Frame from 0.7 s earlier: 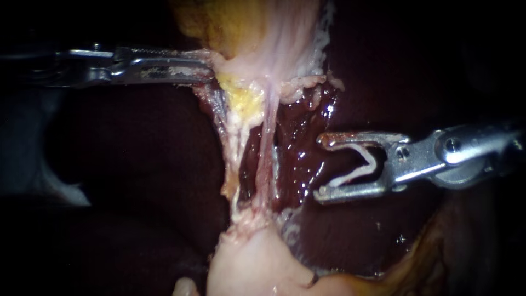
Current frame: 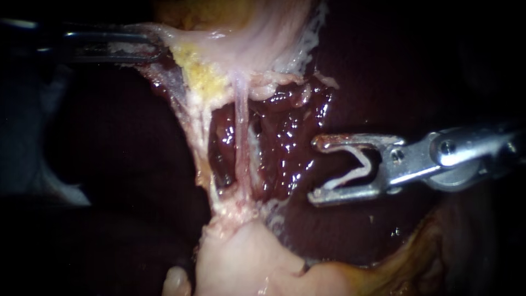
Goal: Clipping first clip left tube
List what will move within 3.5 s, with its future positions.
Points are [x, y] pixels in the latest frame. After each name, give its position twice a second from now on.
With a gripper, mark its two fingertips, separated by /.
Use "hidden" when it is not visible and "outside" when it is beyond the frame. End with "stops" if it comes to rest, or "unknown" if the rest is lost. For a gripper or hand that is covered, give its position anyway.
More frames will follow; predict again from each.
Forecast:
white surgical clip: [345, 166] [301, 178] [258, 189] [232, 197] [210, 203] [194, 209] [178, 222] [172, 225]
pale fatty tube (cystic duct): [198, 144] [200, 146] [201, 148] [201, 148] [200, 148] [195, 150] [188, 156] [187, 159]
right gripper: [313, 142]/[310, 198] [272, 156]/[267, 208] [231, 170]/[225, 218] [205, 178]/[200, 225] [184, 185]/[179, 231] [168, 194]/[162, 237] [154, 208]/[146, 252] [149, 216]/[143, 244]

